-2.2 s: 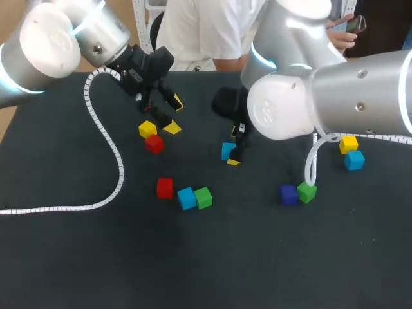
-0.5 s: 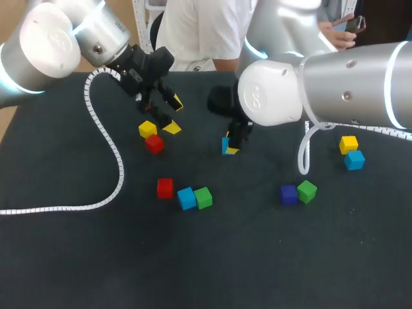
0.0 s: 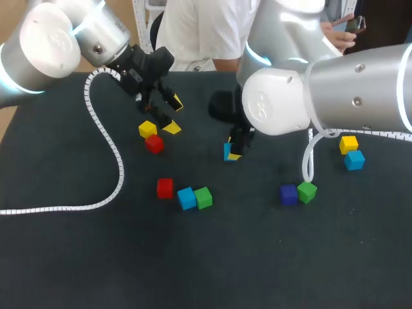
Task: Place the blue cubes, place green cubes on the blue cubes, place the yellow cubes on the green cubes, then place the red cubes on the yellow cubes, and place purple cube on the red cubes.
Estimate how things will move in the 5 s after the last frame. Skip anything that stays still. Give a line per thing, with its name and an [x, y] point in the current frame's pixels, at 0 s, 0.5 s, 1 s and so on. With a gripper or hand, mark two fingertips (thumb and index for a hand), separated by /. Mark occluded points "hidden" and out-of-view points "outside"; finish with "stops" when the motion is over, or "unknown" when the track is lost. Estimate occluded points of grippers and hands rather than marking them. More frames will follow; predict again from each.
robot's right gripper: [232, 157]/[232, 148] [232, 159]/[231, 150] [230, 157]/[230, 148] [231, 158]/[230, 149] [231, 158]/[231, 149] [231, 161]/[231, 146] [235, 156]/[235, 131] [261, 146]/[259, 120] [292, 145]/[288, 117] [332, 150]/[328, 120] [356, 165]/[349, 134]

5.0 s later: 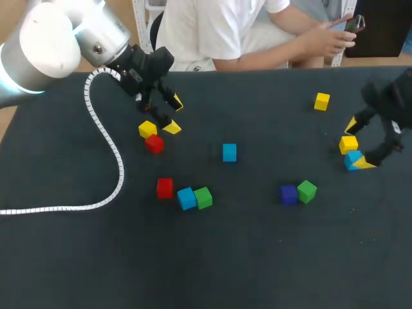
human hand on the right: [330, 24]/[351, 15] [331, 25]/[352, 15] [333, 26]/[352, 15] [336, 26]/[352, 16] stops
robot's right gripper: [356, 165]/[349, 134] [367, 169]/[361, 136] [367, 170]/[362, 136] [391, 177]/[384, 145] [389, 182]/[376, 151] [376, 182]/[363, 152] [370, 180]/[358, 151] [369, 174]/[356, 146] [362, 173]/[349, 146] [365, 177]/[353, 151] [364, 172]/[352, 150]

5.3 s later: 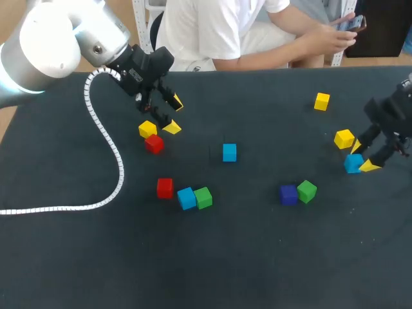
blue cube: [354, 164] [353, 163] [351, 162] [337, 154] [332, 151] [331, 151] [296, 145] [276, 147] [268, 150] [264, 153] [256, 156]
robot's right gripper: [361, 169]/[354, 156] [360, 168]/[355, 158] [357, 164]/[353, 155] [341, 155]/[336, 145] [339, 154]/[335, 143] [339, 154]/[335, 143] [302, 150]/[297, 139] [277, 147]/[273, 138] [270, 155]/[266, 145] [270, 157]/[266, 147] [261, 157]/[257, 149]

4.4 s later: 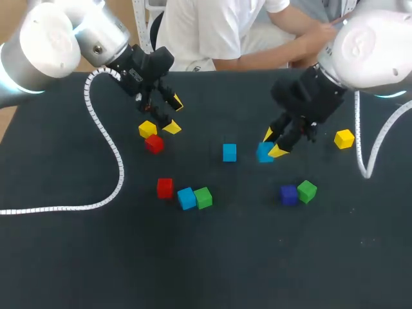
blue cube: [266, 153] [257, 156] [252, 156] [250, 154] [250, 154] [249, 153] stops
robot's right gripper: [271, 154]/[267, 145] [262, 158]/[258, 150] [257, 158]/[254, 149] [255, 156]/[251, 147] [253, 157]/[250, 149] [252, 155]/[249, 147] stops

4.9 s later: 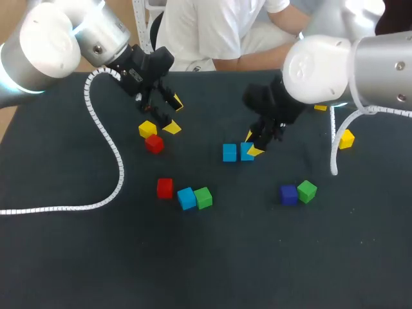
robot's right gripper: [251, 154]/[249, 145] [251, 155]/[249, 147] [251, 154]/[249, 145] [250, 155]/[249, 147] [251, 154]/[249, 146] [251, 155]/[249, 146] [253, 162]/[249, 138] [270, 154]/[265, 129] [279, 154]/[274, 128] [283, 155]/[279, 129] [283, 155]/[279, 129]

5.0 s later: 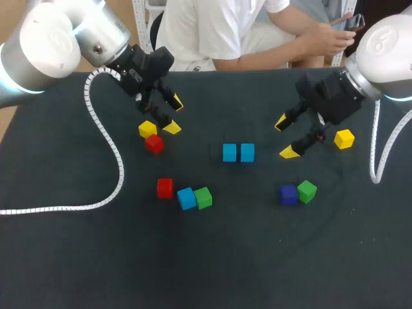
robot's left gripper: [179, 109]/[177, 130] [179, 109]/[177, 130] [179, 109]/[177, 130] [179, 109]/[177, 130] [170, 125]/[178, 144] [172, 159]/[183, 183] [167, 174]/[179, 198] [171, 177]/[185, 202] [177, 171]/[189, 197] [178, 179]/[190, 205] [177, 186]/[191, 213]
robot's right gripper: [283, 155]/[279, 129] [283, 153]/[278, 127] [276, 143]/[271, 118] [282, 143]/[277, 118] stops

